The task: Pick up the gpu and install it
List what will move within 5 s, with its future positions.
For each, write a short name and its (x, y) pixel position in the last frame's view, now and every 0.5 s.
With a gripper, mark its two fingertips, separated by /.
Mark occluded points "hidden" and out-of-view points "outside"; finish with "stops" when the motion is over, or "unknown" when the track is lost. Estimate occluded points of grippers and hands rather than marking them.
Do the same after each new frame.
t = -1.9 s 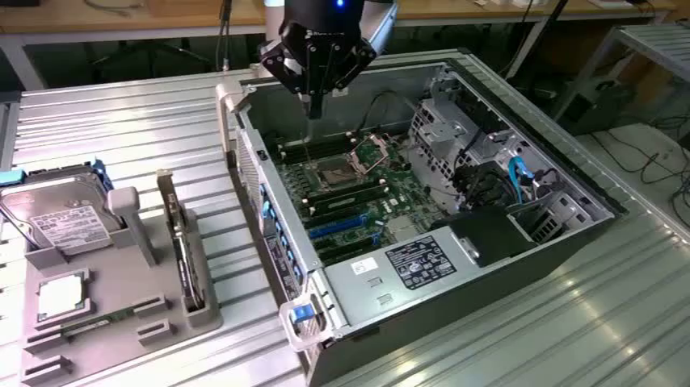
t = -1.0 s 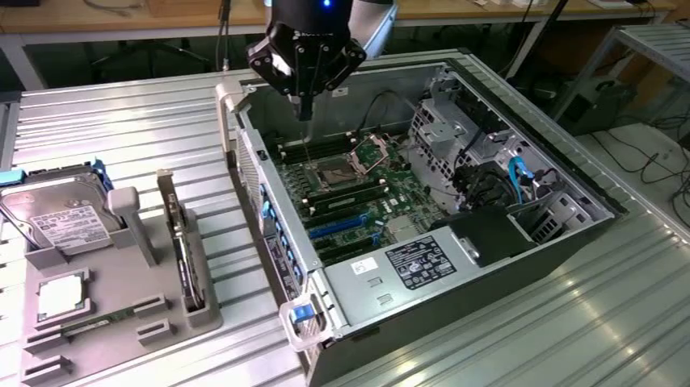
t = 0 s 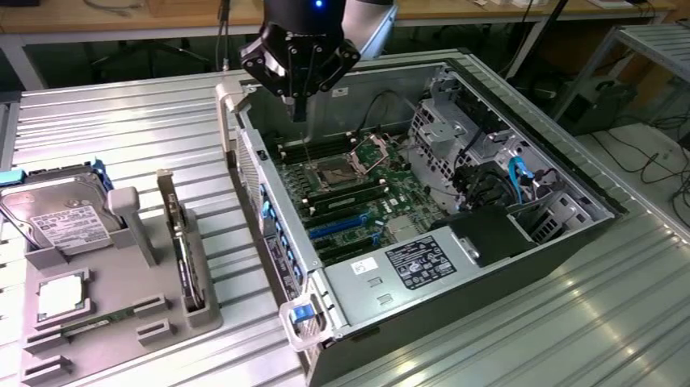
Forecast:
gripper: (299, 117)/(298, 117) (296, 118)/(295, 118) (293, 118)/(293, 118) (290, 119)/(290, 119) (287, 120)/(287, 120) (284, 120)/(284, 120) (282, 121)/(282, 121) (280, 121)/(280, 121) (278, 121)/(277, 121) stops

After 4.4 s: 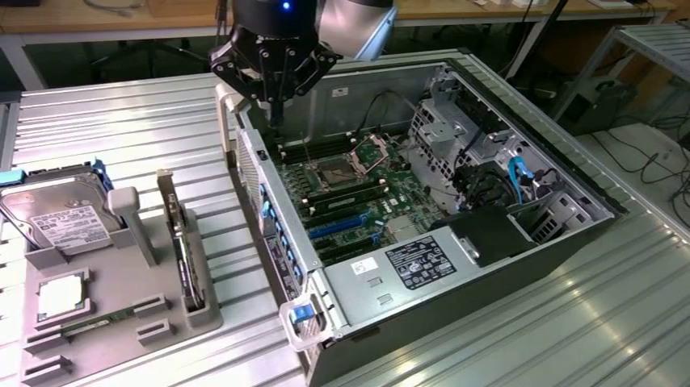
gripper: (276, 122)/(276, 122) (274, 122)/(274, 122) (272, 123)/(271, 123) (265, 124)/(265, 124) (260, 126)/(259, 126) (255, 129)/(255, 129) (249, 132)/(248, 133) (241, 136)/(240, 136) (235, 139)/(234, 139) (227, 143)/(227, 143) (220, 146)/(220, 147)

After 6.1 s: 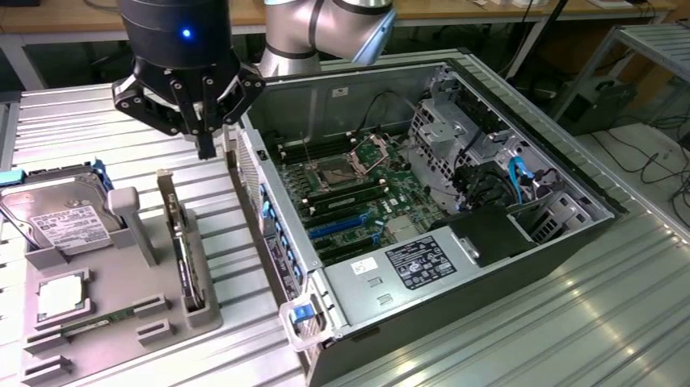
gripper: (208, 153)/(207, 153) (202, 156)/(202, 156) (192, 160)/(191, 160) (179, 163)/(178, 163) (166, 166)/(165, 166) (146, 171)/(146, 171) (144, 171)/(144, 171) (144, 171)/(144, 171) (144, 171)/(144, 171) (157, 168)/(130, 174) (170, 164)/(116, 177)

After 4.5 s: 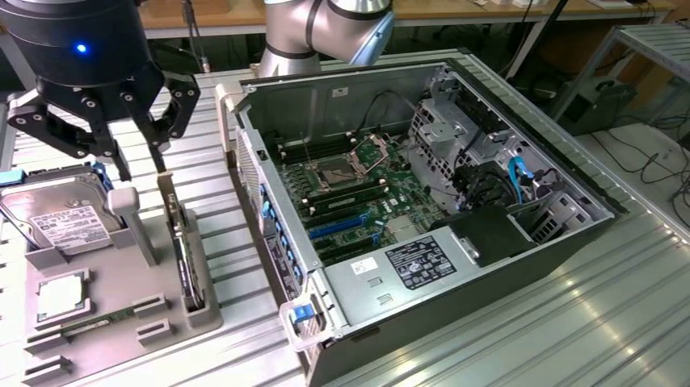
gripper: (157, 168)/(130, 174) (170, 164)/(116, 177) (171, 168)/(116, 180) (172, 171)/(117, 184) (173, 173)/(118, 186) (173, 175)/(119, 188) (173, 178)/(119, 191) (173, 180)/(120, 193) (174, 182)/(120, 195) stops

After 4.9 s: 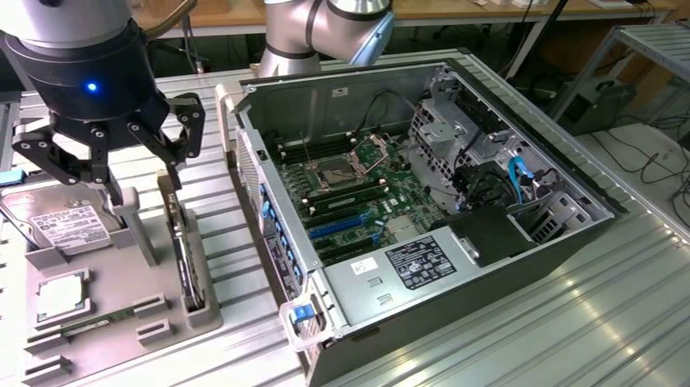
gripper: (174, 185)/(121, 198) (175, 187)/(122, 201) (176, 190)/(123, 203) (176, 192)/(124, 206) (177, 194)/(125, 208) (177, 196)/(126, 209) (178, 197)/(127, 211) (178, 199)/(127, 212) (179, 201)/(128, 214) stops

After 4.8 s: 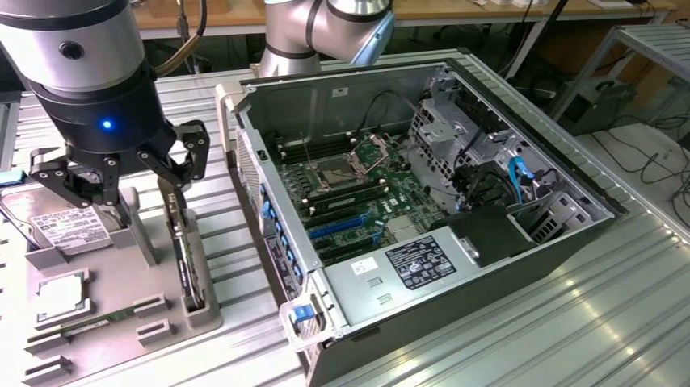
gripper: (180, 204)/(130, 218) (180, 206)/(131, 220) (181, 209)/(132, 222) (182, 211)/(132, 224) (182, 213)/(133, 226) (183, 215)/(134, 228) (183, 217)/(135, 230) (184, 219)/(136, 233) (185, 222)/(137, 235) (186, 225)/(138, 239) (186, 227)/(139, 241)

